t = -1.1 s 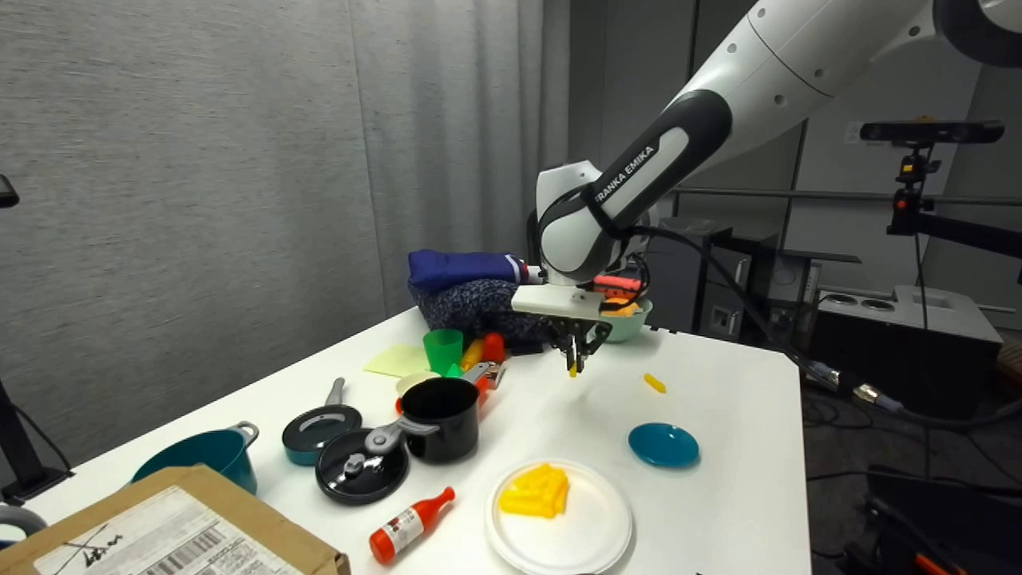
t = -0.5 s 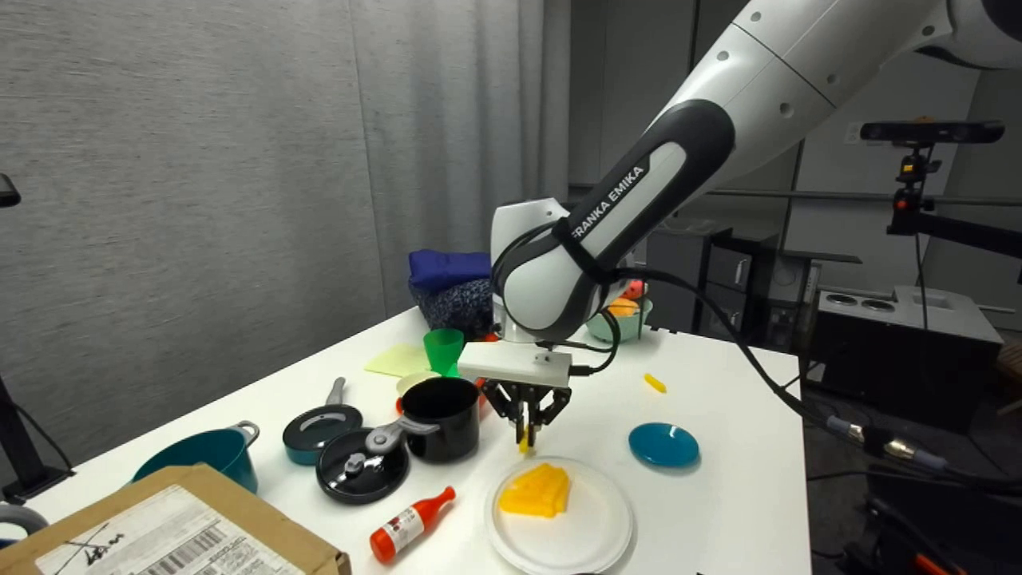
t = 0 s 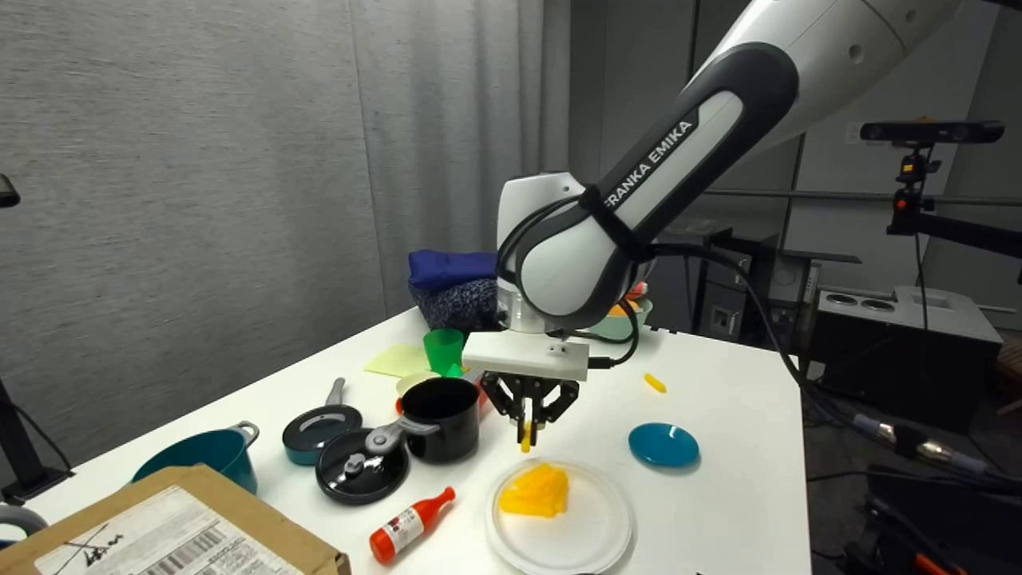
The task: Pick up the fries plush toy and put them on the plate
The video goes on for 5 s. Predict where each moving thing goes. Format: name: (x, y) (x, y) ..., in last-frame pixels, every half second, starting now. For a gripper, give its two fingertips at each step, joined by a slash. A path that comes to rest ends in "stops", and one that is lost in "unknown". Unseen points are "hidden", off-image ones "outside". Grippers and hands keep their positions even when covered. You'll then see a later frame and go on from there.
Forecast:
yellow plush fry: (527, 431) (540, 491) (549, 515) stops
gripper: (533, 441)/(523, 440) (547, 507)/(537, 507) (573, 496)/(535, 496) (594, 442)/(533, 429) (614, 401)/(567, 379) (630, 397)/(599, 370) (633, 381)/(618, 355) (628, 382)/(613, 355) (628, 383)/(622, 357) (644, 373)/(652, 350) (654, 392)/(666, 369)

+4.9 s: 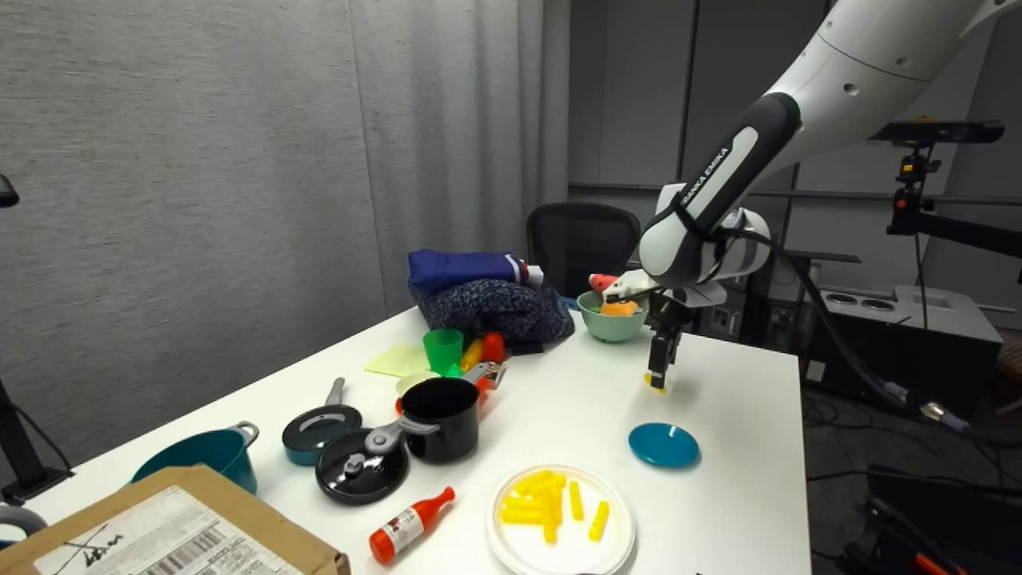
yellow plush fry: (655, 383) (655, 383) (655, 383) (649, 383) (634, 385) (619, 388) (604, 390) (577, 409) (551, 428) (529, 501) (528, 514)
gripper: (660, 386)/(670, 363) (645, 393)/(660, 373) (654, 394)/(668, 378) (657, 393)/(662, 388) (658, 392)/(660, 389) (647, 397)/(647, 392) (618, 394)/(616, 389) (619, 394)/(617, 389) (567, 431)/(564, 425) (543, 500)/(537, 495) (544, 506)/(521, 490)

